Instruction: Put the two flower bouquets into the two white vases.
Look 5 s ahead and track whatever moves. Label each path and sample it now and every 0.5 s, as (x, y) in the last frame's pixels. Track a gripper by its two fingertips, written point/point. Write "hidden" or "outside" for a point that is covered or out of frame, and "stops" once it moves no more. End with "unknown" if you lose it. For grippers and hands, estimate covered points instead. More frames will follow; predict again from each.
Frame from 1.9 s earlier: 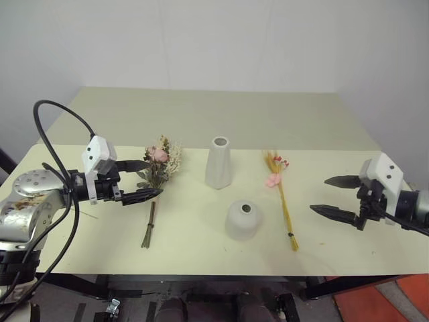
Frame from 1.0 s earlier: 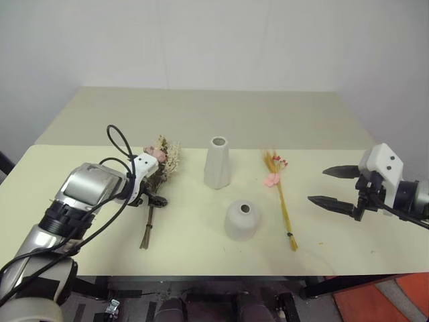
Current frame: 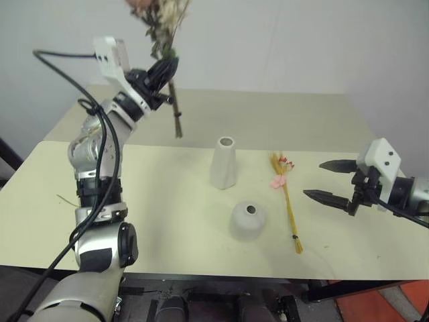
pink rose bouquet: (166, 42) (211, 45) (231, 52) (233, 59) (234, 65) (234, 70) (233, 71) (232, 73) (227, 76) (218, 91) (213, 98)
left gripper: (173, 56)/(178, 58) (218, 61)/(223, 64) (237, 71)/(241, 74) (239, 80)/(243, 83) (239, 85)/(243, 88) (238, 92)/(242, 94) (237, 94)/(241, 97) (235, 96)/(239, 99) (227, 97)/(237, 105) (195, 128)/(206, 147) (177, 158)/(180, 186)
right gripper: (318, 166)/(303, 191) (321, 167)/(303, 193) (324, 169)/(306, 194) (327, 164)/(307, 187) (327, 158)/(306, 181) (328, 157)/(306, 178) (328, 156)/(306, 178) (328, 156)/(306, 178) (328, 156)/(306, 178) (327, 159)/(306, 181) (311, 175)/(291, 190)

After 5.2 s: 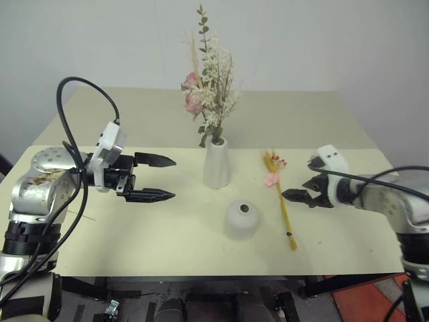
yellow wheat bouquet with flowers: (278, 189) (277, 188) (278, 150) (288, 79) (241, 90) (237, 94) (239, 95) (239, 99) (235, 111) (236, 115) (236, 115)
right gripper: (302, 185)/(282, 194) (284, 187)/(273, 192) (281, 156)/(277, 158) (283, 103)/(279, 105) (241, 119)/(237, 122) (236, 121)/(232, 124) (238, 123)/(234, 125) (239, 125)/(235, 128) (235, 133)/(231, 135) (237, 137)/(233, 140) (237, 137)/(233, 140)

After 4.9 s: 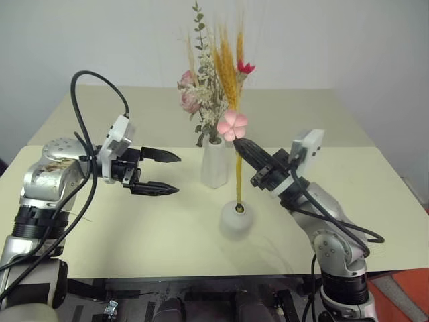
yellow wheat bouquet with flowers: (236, 115) (237, 115) (236, 115) (236, 115) (239, 114) (243, 113) (248, 116) (247, 117) (246, 117) (241, 122) (241, 128)
left gripper: (182, 160)/(180, 190) (182, 160)/(180, 190) (181, 158)/(179, 187) (180, 156)/(178, 185) stops
right gripper: (237, 137)/(233, 140) (238, 138)/(234, 140) (237, 137)/(233, 140) (237, 137)/(233, 139) (240, 136)/(236, 138) (243, 135)/(239, 138) (249, 139)/(244, 143) (247, 140)/(242, 143) (246, 140)/(241, 142) (241, 143)/(237, 146) (243, 148)/(238, 150)

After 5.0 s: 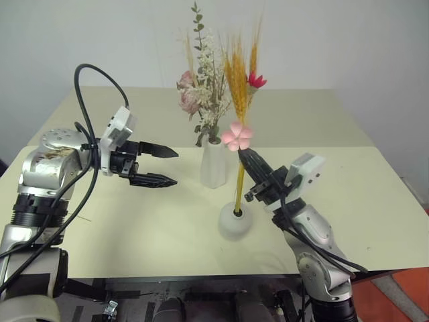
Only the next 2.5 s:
yellow wheat bouquet with flowers: (241, 128) (245, 124) (242, 126) (236, 140) stops
left gripper: (179, 156)/(178, 182) (179, 156)/(178, 182) (179, 156)/(178, 182) (178, 156)/(178, 183) (170, 163)/(172, 191) (166, 162)/(169, 191)
right gripper: (243, 148)/(238, 150) (246, 144)/(241, 146) (249, 147)/(233, 154) (276, 158)/(251, 173) (331, 153)/(310, 171) (345, 150)/(326, 169)

